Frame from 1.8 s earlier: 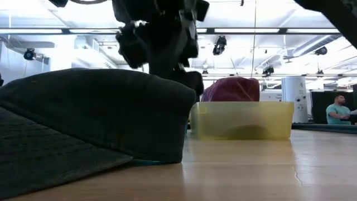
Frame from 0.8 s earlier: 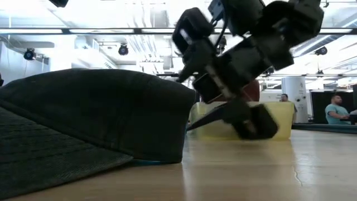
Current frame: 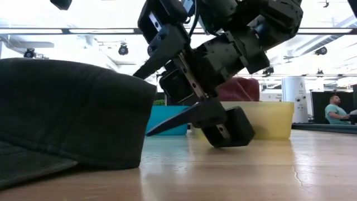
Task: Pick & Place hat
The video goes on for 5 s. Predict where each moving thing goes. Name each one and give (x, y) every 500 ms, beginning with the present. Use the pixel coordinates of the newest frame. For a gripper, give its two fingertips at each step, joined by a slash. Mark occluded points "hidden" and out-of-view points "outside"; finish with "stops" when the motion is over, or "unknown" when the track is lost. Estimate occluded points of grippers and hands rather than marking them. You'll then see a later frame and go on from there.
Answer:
dark gray baseball cap: (59, 118) (47, 116) (39, 116) (41, 90) (93, 70) (123, 74) (140, 86) (138, 101) (143, 110) (144, 112) (145, 112)
blue plastic bin: (151, 121) (151, 121) (151, 121) (151, 121) (151, 121) (149, 121) (144, 120) (132, 120) stops
black robot gripper: (132, 77)/(146, 135) (58, 59)/(92, 114) (34, 66)/(64, 118) (47, 42)/(57, 64) (99, 21)/(103, 29) (129, 41)/(132, 46) (147, 70)/(151, 73) (150, 94)/(154, 96) (147, 102)/(152, 104) (149, 106)/(158, 108) (148, 103)/(164, 106)

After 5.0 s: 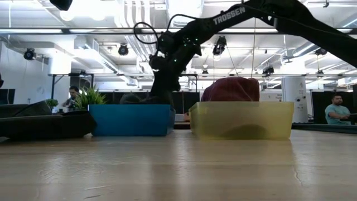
dark olive baseball cap: (42, 121) (42, 121) (42, 121) (42, 121) (42, 121) (42, 121) (41, 121) (40, 121) (67, 97) (94, 78) (120, 76)
black robot gripper: (148, 103)/(164, 106) (151, 98)/(166, 100) (156, 79)/(165, 80) (109, 58)/(116, 64) (54, 100)/(61, 104) (42, 126)/(59, 133) (48, 126)/(59, 131) (55, 126)/(59, 130) (96, 98)/(101, 100) (132, 70)/(138, 72) (153, 46)/(159, 49)

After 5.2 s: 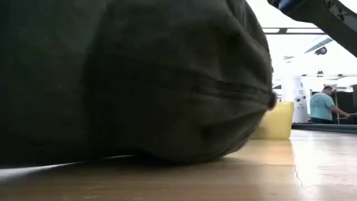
dark olive baseball cap: (131, 75) (156, 31) (151, 64) (166, 62) (177, 74) (155, 88) (114, 106) (98, 128) (98, 128) (98, 128) (92, 128)
black robot gripper: (162, 36)/(167, 39) outside (181, 34)/(187, 36) outside outside (165, 35)/(170, 39) (151, 51)/(162, 63) (151, 71)/(169, 94) (173, 70)/(195, 104) (170, 65)/(191, 108) (111, 65)/(134, 113)

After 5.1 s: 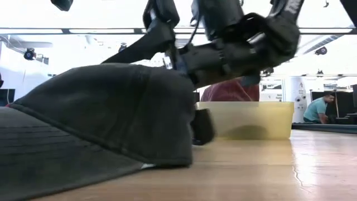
dark olive baseball cap: (90, 128) (84, 118) (127, 70) (149, 65) (152, 77) (154, 88) (154, 92) (154, 97) (154, 99) (149, 98) (154, 100)
black robot gripper: (98, 65)/(123, 114) (109, 58)/(114, 71) (121, 28)/(126, 34) (147, 40)/(152, 44) (153, 54)/(157, 58) (157, 66)/(162, 70) (155, 74)/(164, 79) (153, 82)/(166, 89) (149, 81)/(175, 93) (134, 81)/(163, 96) (138, 84)/(152, 91)

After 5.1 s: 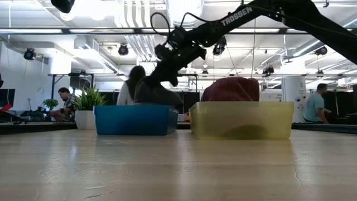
dark olive baseball cap: (156, 100) (141, 101) (141, 103) (143, 104) (141, 106) (142, 109) (143, 108) (143, 108) (146, 108) (151, 109) (155, 109)
blue plastic bin: (136, 120) (130, 120) (128, 120) (128, 120) (128, 120) (129, 120) (131, 120) (132, 120) (138, 120) (146, 120) (155, 120)
black robot gripper: (141, 85)/(151, 89) (127, 86)/(135, 90) (136, 85)/(142, 89) (160, 95)/(164, 98) (159, 108)/(164, 110) (157, 114)/(162, 116) (156, 95)/(160, 97) (139, 85)/(142, 87) (132, 83)/(136, 85) (130, 81)/(135, 85) (127, 80)/(134, 85)

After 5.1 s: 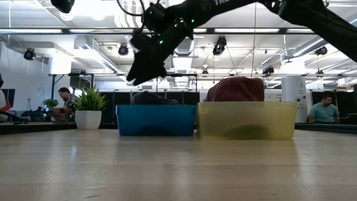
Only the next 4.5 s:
black robot gripper: (127, 80)/(134, 85) (139, 108)/(150, 112) (138, 82)/(146, 87) (137, 55)/(143, 62) (185, 49)/(192, 59) (230, 21)/(230, 37) (252, 17)/(247, 34) (263, 34)/(257, 50) (279, 31)/(273, 48) (282, 44)/(281, 46)

